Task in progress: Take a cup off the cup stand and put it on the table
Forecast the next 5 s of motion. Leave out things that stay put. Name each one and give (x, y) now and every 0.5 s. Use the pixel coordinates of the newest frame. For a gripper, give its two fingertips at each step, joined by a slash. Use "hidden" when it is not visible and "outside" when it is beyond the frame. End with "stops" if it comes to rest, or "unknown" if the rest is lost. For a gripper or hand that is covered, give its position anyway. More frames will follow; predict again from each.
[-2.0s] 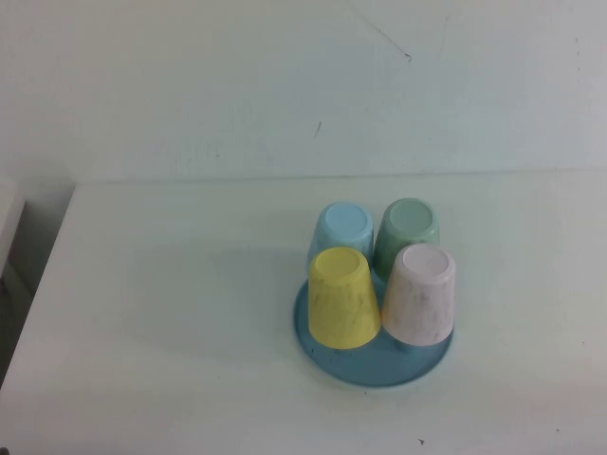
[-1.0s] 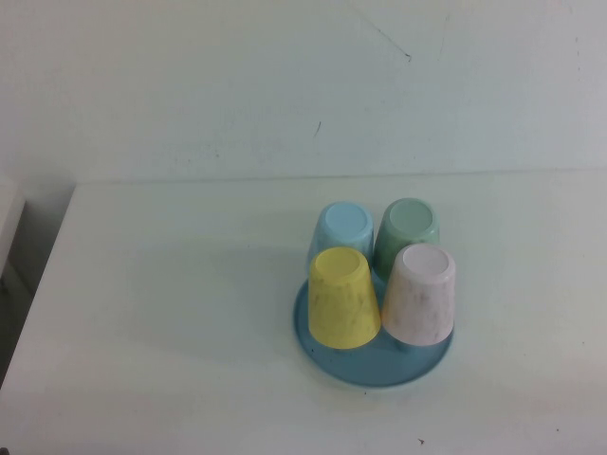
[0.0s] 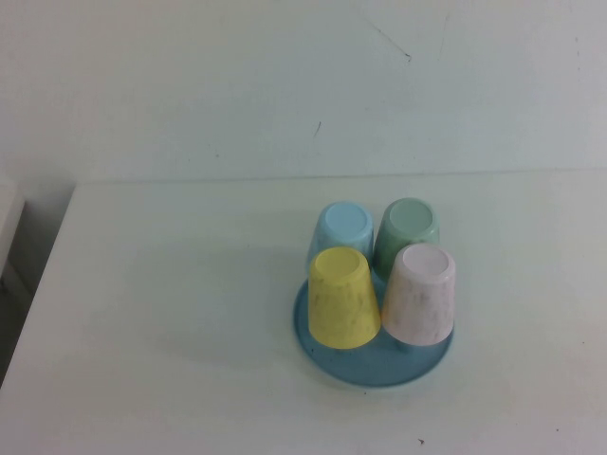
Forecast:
yellow cup: (342, 299) (342, 299) (342, 299) (342, 299) (342, 298) (346, 281) (355, 240) (362, 208) hidden hidden hidden
robot's left gripper: outside outside (85, 324)/(85, 324) (288, 281)/(289, 281) (321, 226)/(377, 247) (309, 265)/(363, 284) (314, 266)/(360, 283) (352, 158)/(403, 170) (529, 60)/(598, 18) outside outside

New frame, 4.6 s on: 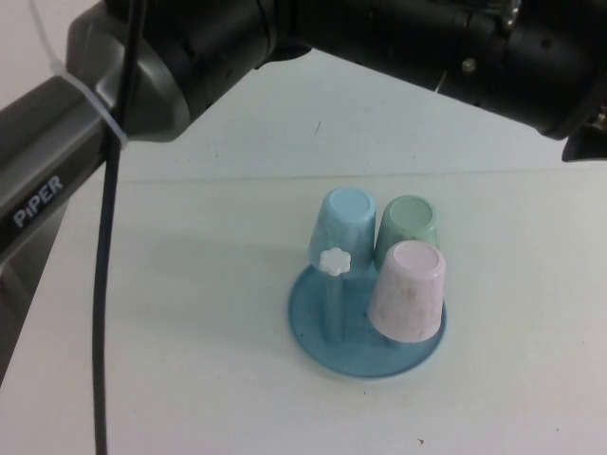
yellow cup: hidden hidden hidden (594, 324) (566, 345) (556, 329) stops
robot's left gripper: outside outside (494, 206)/(495, 207) (398, 291)/(398, 292) (317, 387)/(318, 387) (332, 424)/(333, 424) (350, 374)/(350, 374) (207, 193)/(207, 193) (145, 321)/(146, 321) (173, 366)/(173, 366) (173, 367)/(173, 367)
robot's right gripper: outside outside outside outside (574, 379)/(575, 377) (551, 357)/(555, 353) (545, 329)/(562, 310) outside outside outside outside

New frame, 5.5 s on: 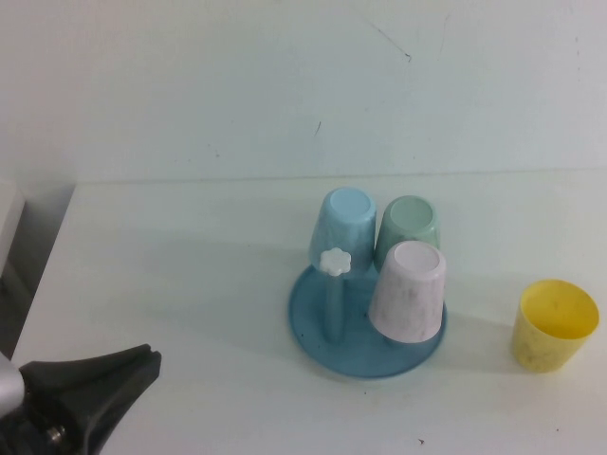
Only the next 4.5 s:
robot's left gripper: (162, 368)/(162, 368) (61, 350)/(61, 350) outside outside outside outside outside stops

